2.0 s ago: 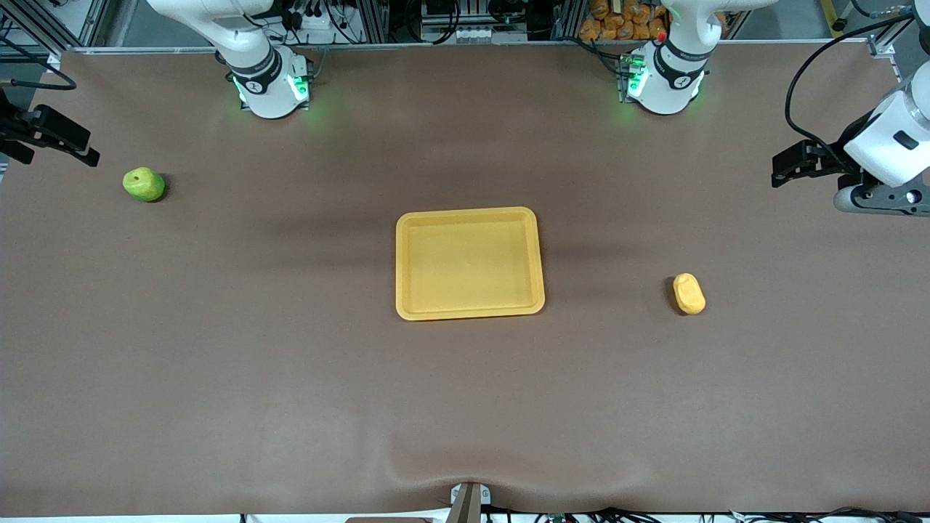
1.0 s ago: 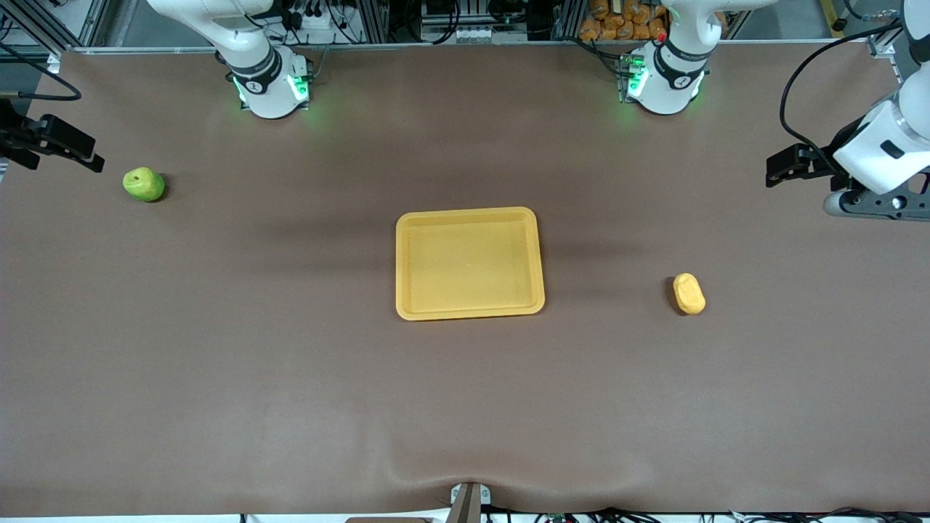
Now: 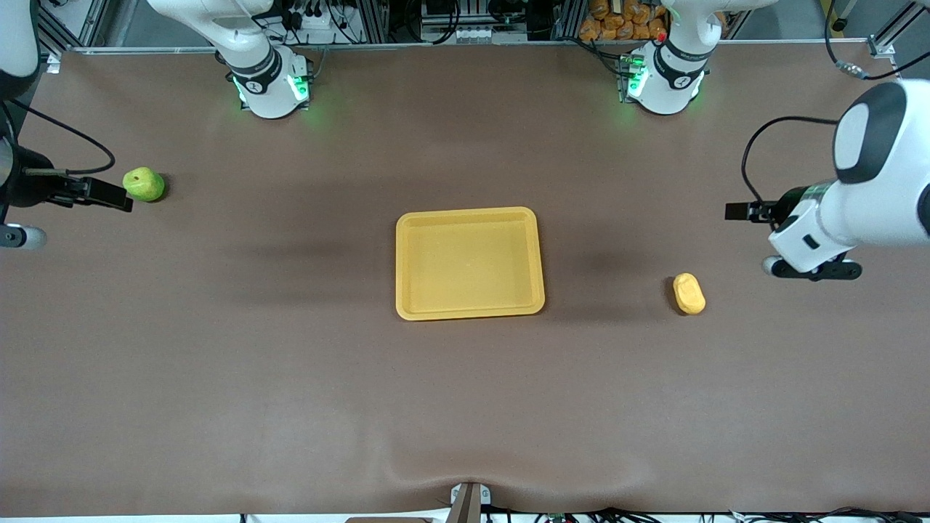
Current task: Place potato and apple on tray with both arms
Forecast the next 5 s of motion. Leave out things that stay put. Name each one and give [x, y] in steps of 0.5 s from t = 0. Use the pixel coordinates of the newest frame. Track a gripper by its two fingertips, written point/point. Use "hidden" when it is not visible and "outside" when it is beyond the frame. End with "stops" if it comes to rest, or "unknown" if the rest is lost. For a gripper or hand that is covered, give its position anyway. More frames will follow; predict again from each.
robot's left gripper: [734, 214]/[785, 215] [719, 248]/[766, 249] [706, 269]/[750, 270] [693, 282]/[735, 283] [681, 289]/[720, 286] [676, 293]/[713, 290] [673, 296]/[705, 293] [680, 297]/[702, 295] [681, 299]/[703, 297] [678, 297]/[701, 293] [681, 279]/[705, 275]
robot's right gripper: [75, 202]/[129, 206] [88, 222]/[137, 229] [63, 219]/[110, 227] [73, 211]/[117, 219] [80, 200]/[120, 206] [83, 197]/[122, 201] [103, 189]/[140, 193] [97, 186]/[134, 188] [110, 182]/[146, 185] [124, 182]/[157, 184] [129, 184]/[157, 185]

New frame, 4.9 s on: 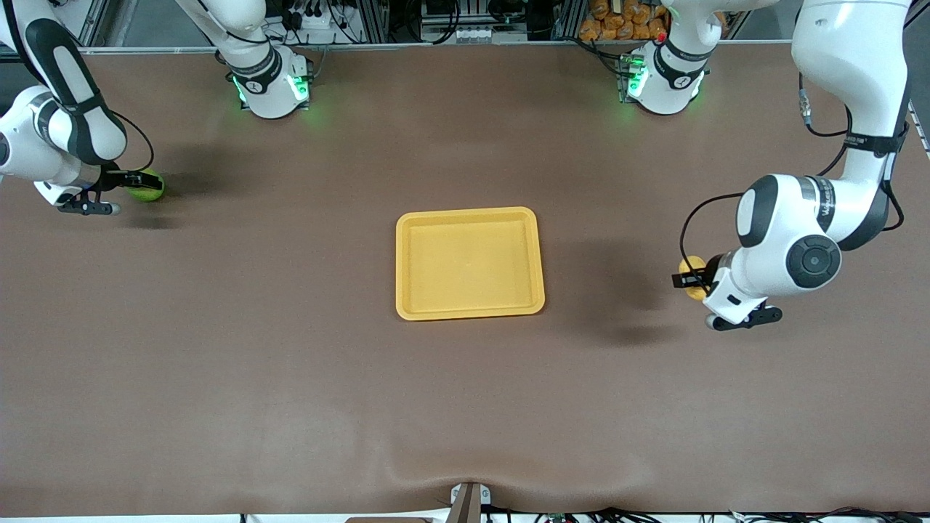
green apple: [144, 185] [141, 185] [125, 204] [123, 232] [130, 252] [150, 265] [188, 266] [226, 267] [265, 264] [317, 251] [372, 249]
yellow potato: [695, 278] [660, 262] [626, 247] [604, 238] hidden hidden hidden hidden hidden [520, 272] [520, 272]
robot's left gripper: [683, 281]/[707, 276] [649, 267]/[674, 261] [617, 253]/[641, 246] [593, 243]/[617, 235] [555, 235]/[578, 226] [522, 254]/[543, 242] [512, 271]/[530, 258] [510, 273]/[534, 256] [509, 278]/[540, 255] [555, 281]/[591, 256] [654, 287]/[698, 266]
robot's right gripper: [129, 184]/[157, 185] [125, 185]/[153, 186] [104, 206]/[136, 204] [106, 234]/[139, 229] [111, 254]/[145, 248] [130, 267]/[165, 262] [177, 273]/[211, 271] [214, 271]/[249, 272] [247, 264]/[281, 267] [303, 248]/[336, 254] [354, 248]/[385, 259]

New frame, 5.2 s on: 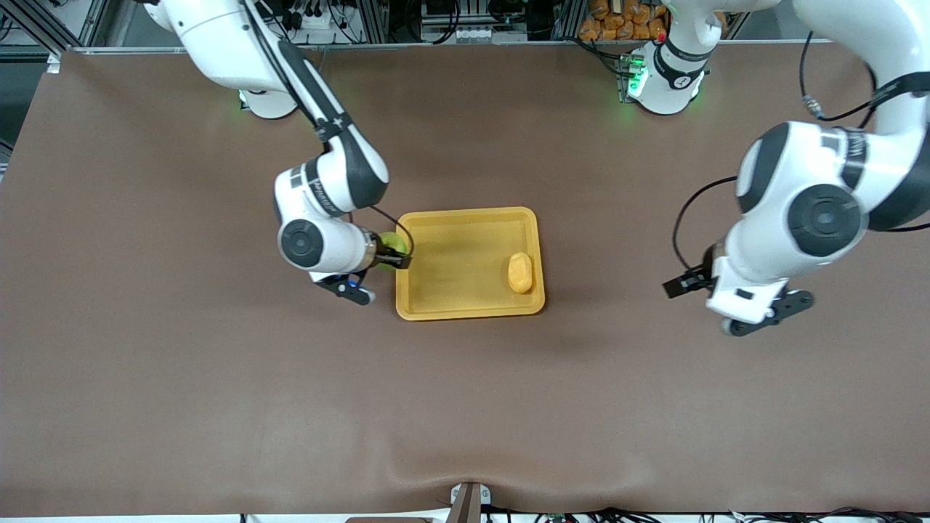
green apple: [389, 250] [420, 251] [426, 255] [421, 261] stops
robot's left gripper: [680, 288]/[726, 268] [748, 272]/[798, 259] [772, 250]/[826, 241] [775, 218]/[835, 212] [784, 190]/[846, 189] [778, 182]/[838, 182] [783, 186]/[843, 186] [789, 185]/[851, 185] [796, 186]/[857, 184] stops
robot's right gripper: [375, 245]/[404, 257] [409, 243]/[436, 257] [413, 248]/[440, 264] [408, 253]/[439, 272] [405, 252]/[438, 270] [379, 264]/[414, 285] [339, 277]/[376, 300] [287, 285]/[321, 313] [220, 281]/[256, 310] [154, 271]/[195, 292] [107, 229]/[161, 237]

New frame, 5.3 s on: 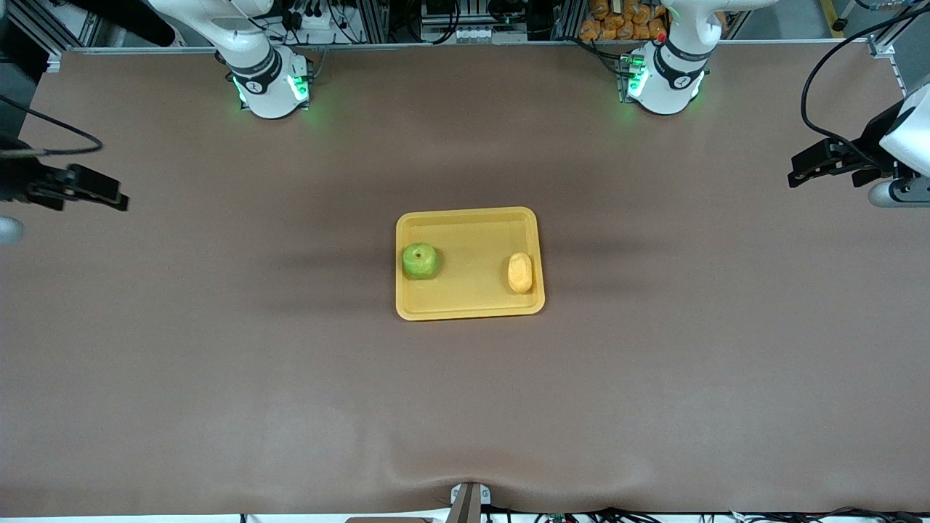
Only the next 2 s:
robot's right gripper: [66, 204]/[125, 204] [44, 156]/[105, 153] [48, 155]/[109, 151] stops

